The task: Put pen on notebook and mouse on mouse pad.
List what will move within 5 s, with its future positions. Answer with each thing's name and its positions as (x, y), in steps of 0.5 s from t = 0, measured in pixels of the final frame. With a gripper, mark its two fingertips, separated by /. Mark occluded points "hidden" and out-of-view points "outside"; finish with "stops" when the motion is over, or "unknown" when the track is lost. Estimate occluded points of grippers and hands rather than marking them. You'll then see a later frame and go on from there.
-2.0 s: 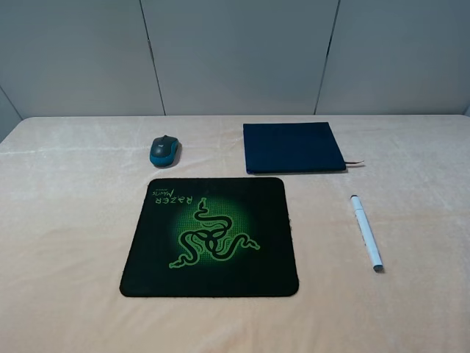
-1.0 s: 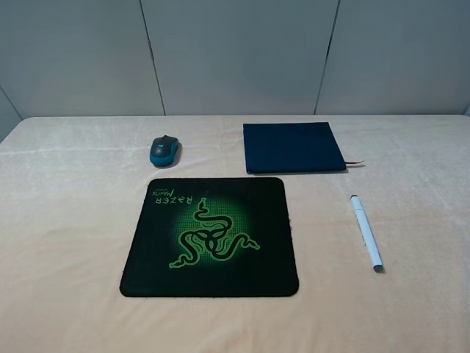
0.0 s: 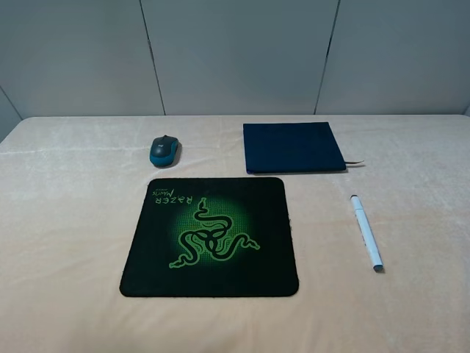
blue and grey mouse: (164, 151) (164, 151) (164, 151) (164, 151) (164, 151) (164, 151) (164, 151) (165, 151) (165, 148) (158, 126) (166, 125)
left gripper: outside (0, 74)/(60, 79) (48, 94)/(110, 100) (95, 122)/(150, 127) (126, 138)/(176, 141) (138, 149)/(186, 151) (146, 153)/(185, 154) (151, 153)/(181, 155) (151, 150)/(178, 153) (146, 129)/(174, 131) (153, 127)/(183, 131)

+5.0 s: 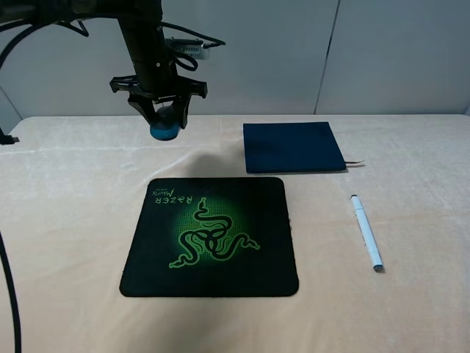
blue and grey mouse: (166, 123) (165, 156) (179, 200) (197, 220) (197, 228) stops
left gripper: (154, 125)/(184, 129) (150, 155)/(184, 164) (163, 196)/(197, 210) (182, 216)/(214, 230) (178, 222)/(215, 237) (158, 212)/(214, 235) (115, 189)/(180, 217) (72, 166)/(145, 200) (50, 154)/(127, 190) outside outside

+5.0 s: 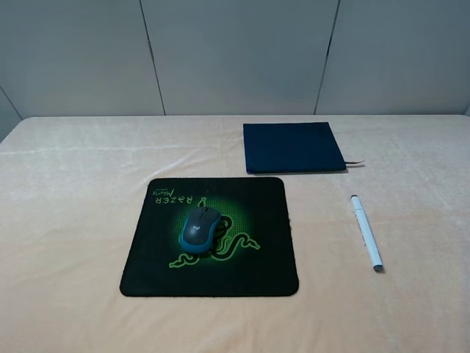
right gripper: outside outside outside outside outside outside (466, 205)/(469, 191) (418, 212)/(440, 198) (366, 219)/(408, 205) (336, 230)/(387, 216) (332, 241)/(381, 226)

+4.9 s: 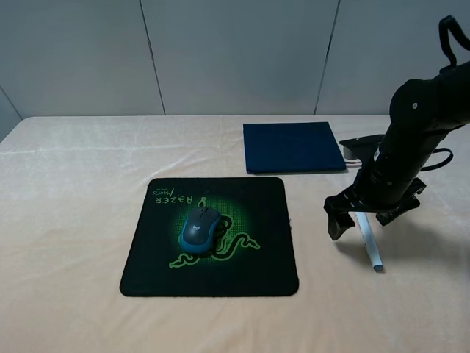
white marker pen: (366, 233) (366, 233) (360, 234) (356, 232) (359, 204) (350, 161) (323, 129) (299, 127) (296, 144) stops
right gripper: (333, 239)/(382, 224) (331, 246)/(377, 231) (342, 243)/(367, 234) (351, 238)/(362, 233) (353, 209)/(364, 205) (343, 165)/(356, 161) (319, 134)/(331, 131) (295, 131)/(305, 129) (292, 148)/(303, 145) (285, 149)/(311, 143) (278, 150)/(317, 142)

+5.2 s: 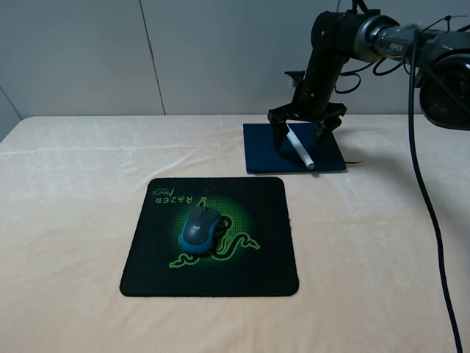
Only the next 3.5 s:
right gripper: (278, 149)/(317, 141) (282, 106)/(325, 101) (310, 102)/(360, 95) (356, 131)/(415, 119) (402, 160)/(469, 143) outside outside outside

